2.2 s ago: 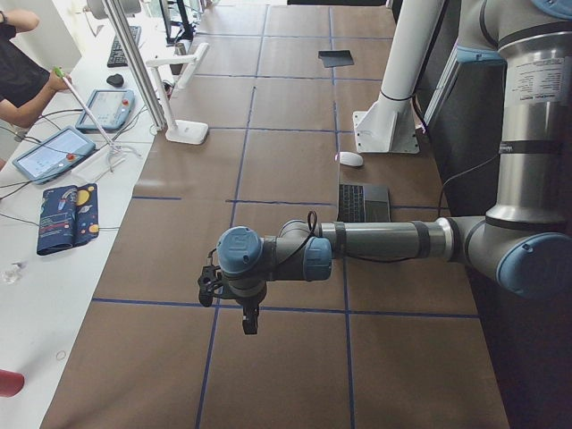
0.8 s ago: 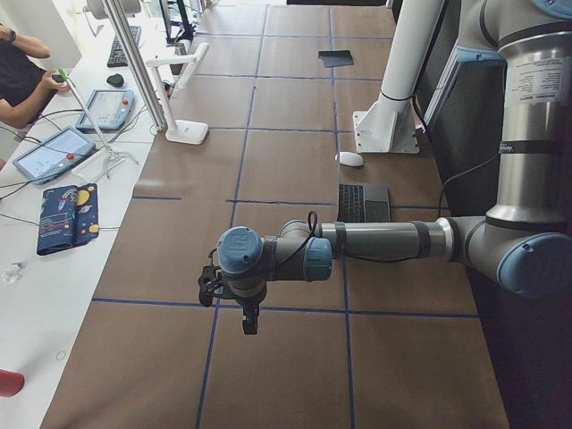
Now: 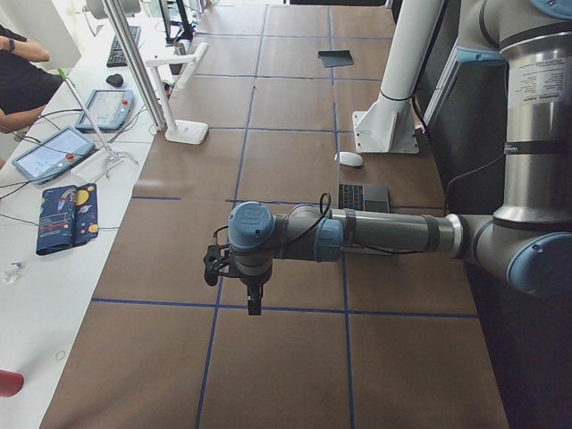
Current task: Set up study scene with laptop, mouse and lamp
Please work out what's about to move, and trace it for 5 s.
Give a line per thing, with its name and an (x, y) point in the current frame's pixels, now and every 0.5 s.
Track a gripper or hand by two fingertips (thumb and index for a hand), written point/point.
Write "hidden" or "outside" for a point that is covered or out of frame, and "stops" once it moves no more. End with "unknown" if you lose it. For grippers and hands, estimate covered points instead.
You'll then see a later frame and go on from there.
robot's left gripper: (257, 307)/(258, 274) (266, 275)/(261, 244) (300, 232)/(286, 206) (326, 205)/(306, 184) (337, 185)/(313, 171) (346, 178)/(321, 169) (350, 178)/(324, 170) (354, 181)/(329, 174) (355, 185)/(330, 179) (353, 187)/(333, 182) (343, 184)/(341, 184)

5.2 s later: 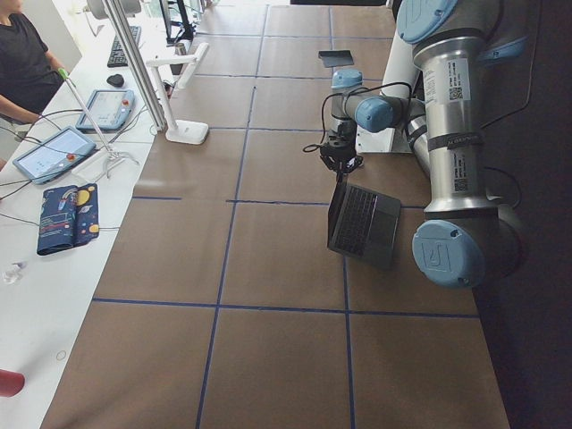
grey open laptop: (362, 222) (325, 218) (294, 206) (272, 188) (265, 164) (262, 146) (264, 141) (266, 136) stops
human hand on the left: (38, 115)/(40, 121) (38, 115)/(41, 119) (37, 113)/(39, 119) (39, 108)/(41, 114) (50, 94)/(54, 96) (57, 85)/(63, 84) stops
robot's left gripper: (340, 182)/(338, 181) (310, 175)/(308, 174) (268, 167)/(267, 166) (248, 149)/(247, 148) (236, 124)/(235, 123) (242, 106)/(241, 106) (246, 99)/(245, 99) (242, 100)/(241, 100) (245, 101)/(238, 101) (253, 95)/(232, 92) (264, 97)/(242, 90)

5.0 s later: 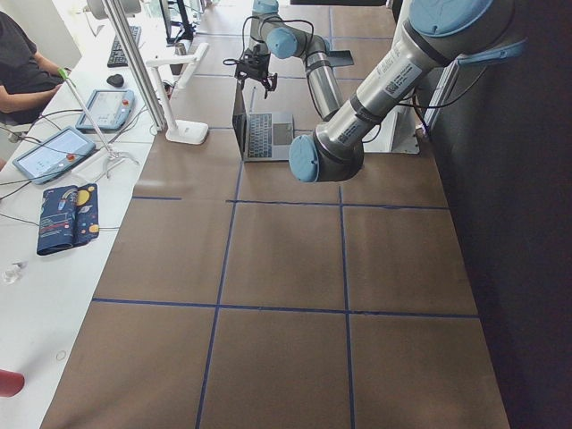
black mouse pad: (336, 58) hidden hidden hidden hidden hidden hidden hidden hidden hidden (320, 63)
robot's left gripper: (265, 98)/(244, 91) (283, 112)/(266, 99) (301, 117)/(287, 101) (317, 119)/(306, 102) stops
robot's right gripper: outside (283, 3)/outside (287, 18)/(289, 14) (304, 29)/(306, 24) (321, 43)/(322, 37) (331, 49)/(330, 41) (335, 53)/(334, 45) (337, 55)/(336, 47) (337, 54)/(336, 52) (336, 53)/(336, 52) (327, 56)/(327, 56)

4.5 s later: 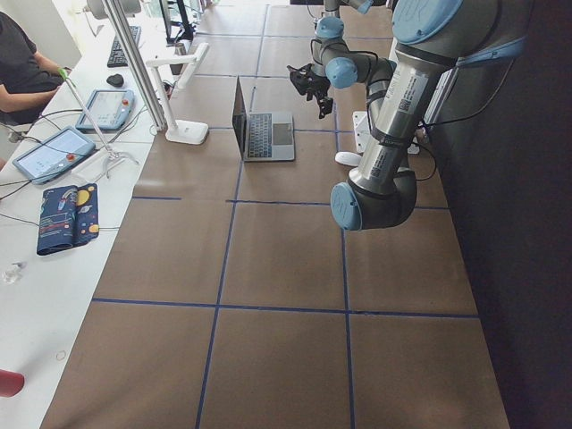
black mouse pad: hidden (320, 63) (309, 71) (291, 84) (278, 93) (275, 96) (273, 99) stops
robot's left gripper: (321, 118)/(310, 102) (321, 118)/(309, 102) (320, 119)/(309, 102) (320, 119)/(309, 102) (320, 118)/(309, 102) (320, 118)/(308, 101) (320, 118)/(308, 101) (322, 119)/(311, 103) (329, 130)/(323, 113) (345, 149)/(342, 132) (351, 159)/(349, 144)
robot's right gripper: (336, 53)/(336, 52) (326, 57)/(326, 57) (312, 68)/(312, 67) (293, 81)/(293, 81) (279, 89)/(279, 89) (275, 92)/(275, 92) (275, 92)/(274, 90) (272, 86)/(272, 80) (266, 70)/(268, 63) (265, 51)/(265, 42) (262, 36)/(260, 26)

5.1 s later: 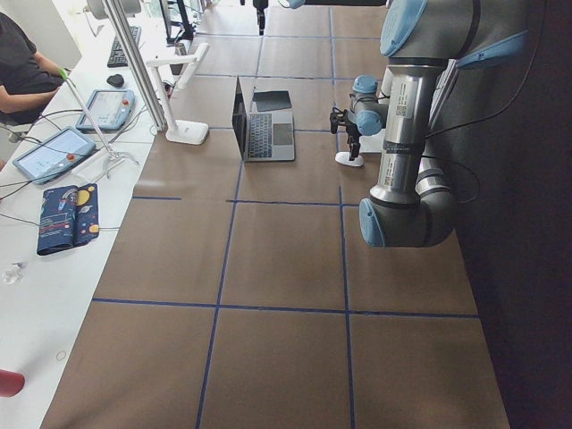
white computer mouse: (349, 159) (349, 159) (349, 159) (348, 158) (345, 154) (336, 142) (307, 118) (295, 108) (284, 98) (275, 92) (275, 96)
robot's left gripper: (351, 160)/(349, 144) (352, 166)/(350, 150) (352, 168)/(351, 152) (352, 166)/(351, 155) (350, 162)/(349, 151) (340, 150)/(340, 139) (311, 126)/(311, 115) (290, 99)/(290, 89) (282, 92)/(281, 83) (277, 100)/(276, 91) (276, 104)/(275, 94)
robot's right gripper: (262, 35)/(260, 25) (261, 31)/(259, 21) (261, 31)/(259, 21) (261, 31)/(259, 21) (261, 30)/(259, 20) (263, 30)/(261, 20) (268, 25)/(266, 16) (273, 19)/(270, 12) stops

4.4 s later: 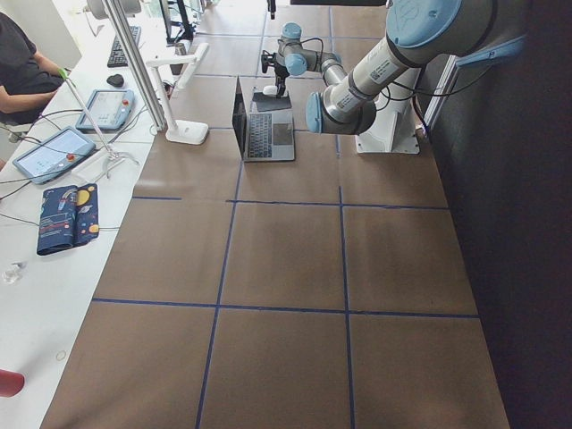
human hand on the left: (55, 88)/(61, 87) (55, 88)/(61, 87) (55, 88)/(61, 87) (55, 88)/(61, 87) (55, 88)/(61, 87) (55, 88)/(61, 87) (54, 90)/(59, 89) (52, 92)/(56, 93) (46, 100)/(50, 102) (40, 108)/(44, 112) (39, 108)/(43, 113)
robot's left gripper: (278, 98)/(277, 89) (276, 103)/(275, 94) (277, 104)/(275, 91) (273, 100)/(271, 86) (278, 107)/(276, 91) (291, 119)/(289, 102) (292, 129)/(294, 112) (283, 149)/(287, 131) (268, 179)/(275, 159) (259, 228)/(268, 204) (262, 289)/(268, 259)
robot's right gripper: (273, 19)/(271, 11) (274, 19)/(271, 11) (273, 19)/(271, 11) (273, 19)/(271, 11) (272, 14)/(270, 7) (275, 14)/(273, 6) (281, 12)/(280, 3) (287, 2)/outside stops

